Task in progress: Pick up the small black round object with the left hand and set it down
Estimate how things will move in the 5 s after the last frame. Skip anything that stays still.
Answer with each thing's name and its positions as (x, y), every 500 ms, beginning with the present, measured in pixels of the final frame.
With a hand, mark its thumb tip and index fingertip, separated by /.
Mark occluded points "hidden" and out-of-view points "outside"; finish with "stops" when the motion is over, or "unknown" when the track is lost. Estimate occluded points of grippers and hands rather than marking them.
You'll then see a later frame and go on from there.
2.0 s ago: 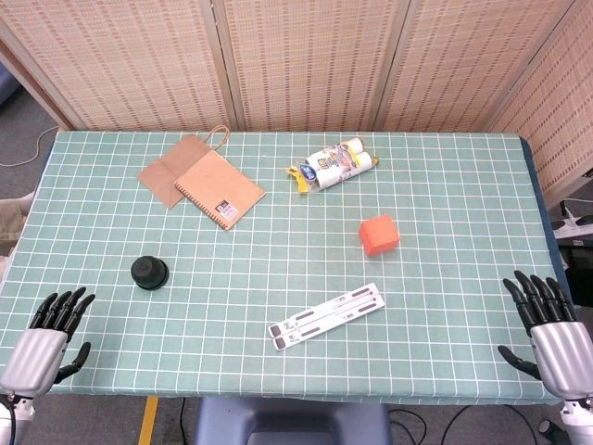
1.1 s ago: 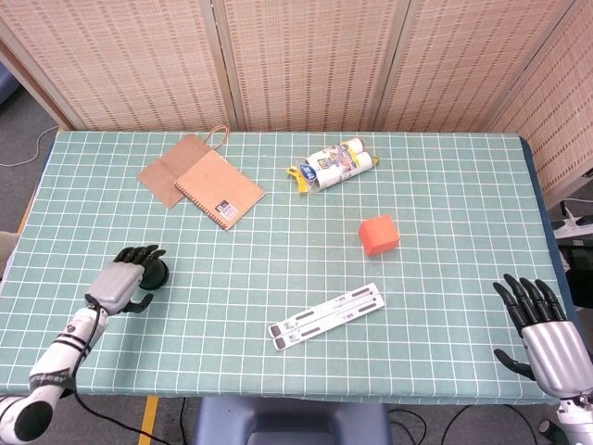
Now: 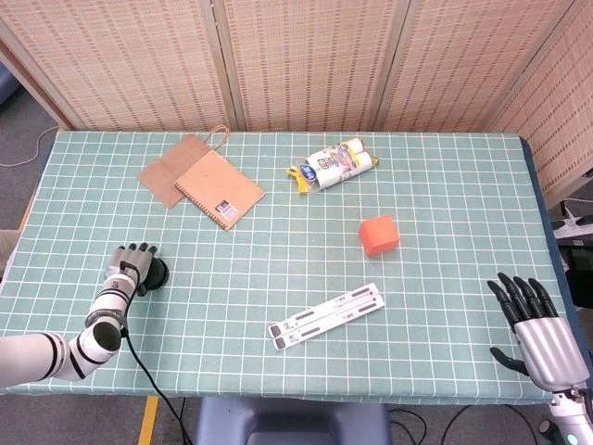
black dice cup lid: (147, 271) (147, 271) (147, 271) (147, 271) (147, 271) (148, 271) (150, 270) (158, 260) (166, 254) (147, 251) (153, 253)
black round dice tray: (151, 273) (151, 273) (151, 273) (151, 273) (151, 273) (152, 273) (154, 273) (165, 263) (175, 256) (154, 253) (160, 254)
left robot hand: (143, 292)/(156, 248) (146, 291)/(159, 249) (148, 289)/(161, 250) (148, 289)/(160, 253) (148, 290)/(161, 255) (146, 290)/(159, 254) (146, 290)/(160, 253) (154, 281)/(169, 243) (162, 275)/(176, 237) (144, 274)/(158, 234) (149, 275)/(164, 235)

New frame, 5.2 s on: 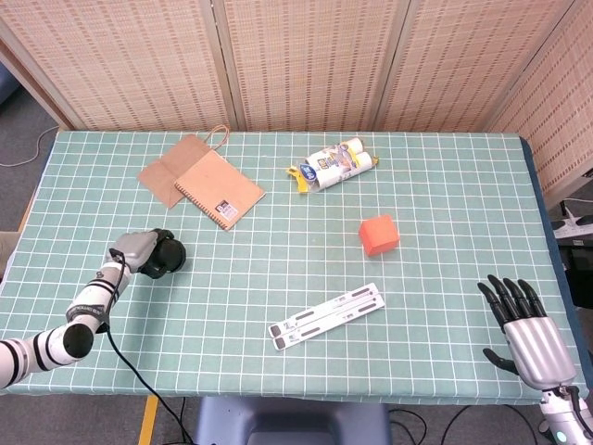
black dice cup lid: (162, 254) (147, 254) (135, 257) (137, 258) (139, 259) (141, 259) (141, 259) (142, 258) (142, 256) (127, 255) (104, 258)
black round dice tray: (170, 256) (152, 257) (139, 259) (140, 260) stops
left robot hand: (158, 275)/(172, 236) (142, 277)/(157, 236) (132, 279)/(145, 238) (134, 282)/(148, 238) (136, 282)/(150, 235) (137, 283)/(152, 235) (136, 284)/(151, 235) (133, 280)/(148, 233) (134, 278)/(147, 236) (121, 277)/(132, 235) (100, 280)/(108, 237)

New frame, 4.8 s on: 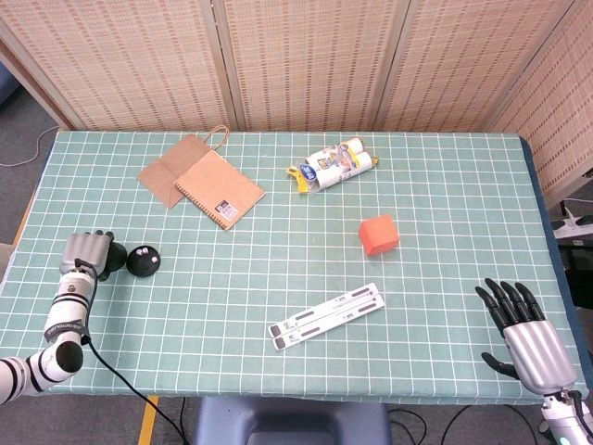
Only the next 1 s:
left robot hand: (103, 278)/(112, 235) (95, 283)/(101, 238) (104, 270)/(114, 218)

